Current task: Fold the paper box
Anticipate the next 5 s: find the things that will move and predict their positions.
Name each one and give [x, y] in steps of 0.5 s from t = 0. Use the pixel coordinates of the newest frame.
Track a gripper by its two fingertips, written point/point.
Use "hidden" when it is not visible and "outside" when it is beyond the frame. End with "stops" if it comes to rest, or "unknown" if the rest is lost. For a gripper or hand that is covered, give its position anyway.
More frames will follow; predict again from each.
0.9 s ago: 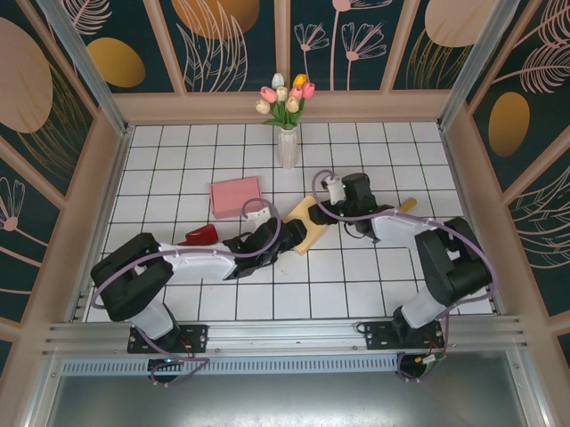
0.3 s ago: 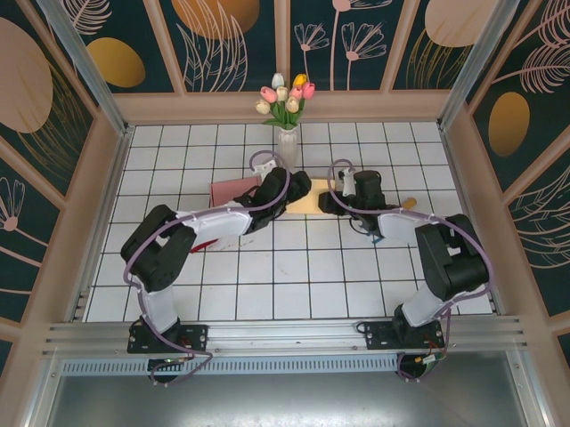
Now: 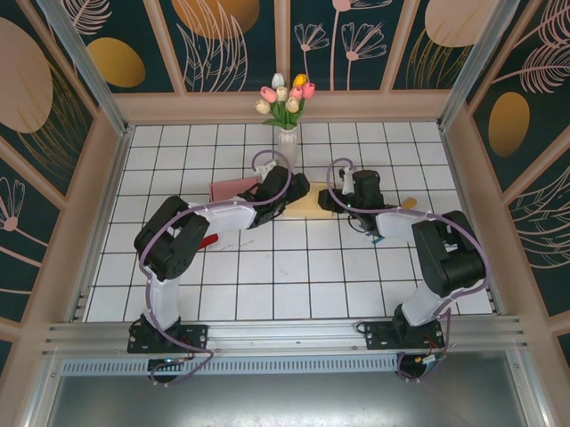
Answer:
robot's left gripper: [282, 191]/[302, 181] [269, 185]/[291, 176] [186, 182]/[220, 172] [113, 230]/[139, 206] [131, 214]/[162, 199] [147, 196]/[179, 189] stops
robot's right gripper: [321, 195]/[335, 195] [328, 186]/[344, 185] [372, 187]/[404, 192] [387, 199]/[419, 205] [385, 197]/[417, 199] [383, 196]/[413, 197] stops

